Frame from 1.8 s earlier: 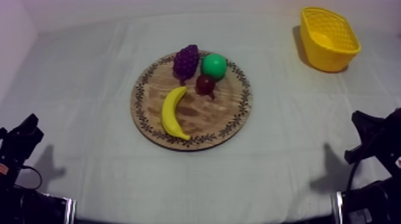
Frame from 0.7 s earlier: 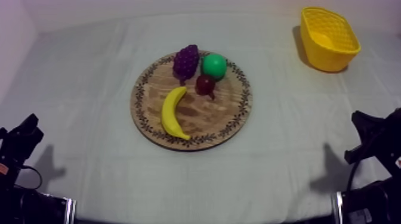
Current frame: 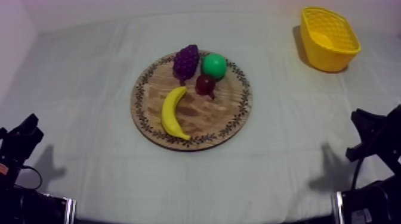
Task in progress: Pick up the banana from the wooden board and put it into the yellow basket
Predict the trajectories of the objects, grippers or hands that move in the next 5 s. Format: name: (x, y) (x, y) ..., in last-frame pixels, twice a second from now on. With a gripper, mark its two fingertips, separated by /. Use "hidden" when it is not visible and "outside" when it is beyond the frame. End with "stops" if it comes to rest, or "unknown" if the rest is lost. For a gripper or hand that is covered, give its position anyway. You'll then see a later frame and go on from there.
yellow banana: (172, 114) (172, 114) (172, 114) (172, 114) (172, 114) (172, 114) (172, 114) (172, 114) (172, 114) (177, 95) (182, 76)
robot's right gripper: (352, 116)/(355, 114) (344, 81)/(347, 79) (293, 71)/(296, 69) (243, 111)/(247, 109) (195, 113)/(201, 111) (177, 116)/(183, 114) (156, 111)/(197, 98) (153, 106)/(191, 93) (151, 112)/(182, 100) (159, 113)/(179, 104) (160, 105)/(175, 98)

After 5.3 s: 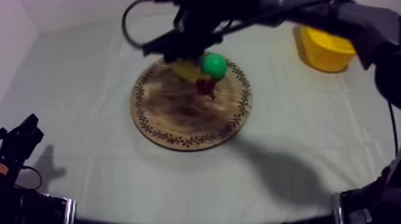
yellow banana: (185, 64) (246, 3) (326, 2) (329, 15) (331, 27) (331, 38) (328, 44) stops
robot's right gripper: (164, 70)/(180, 65) (226, 0)/(241, 1) outside (327, 15)/(338, 19) (323, 28)/(334, 31) (319, 28)/(334, 33) (334, 26)/(338, 28) (363, 37)/(363, 37) (365, 71)/(365, 71) (356, 118)/(356, 118) (362, 119)/(363, 119)

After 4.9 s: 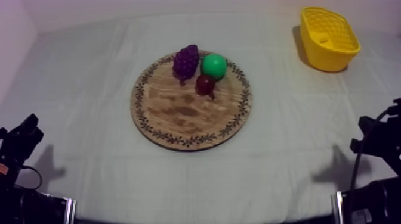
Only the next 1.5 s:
robot's right gripper: (361, 121)/(361, 121) (364, 116)/(365, 116) stops

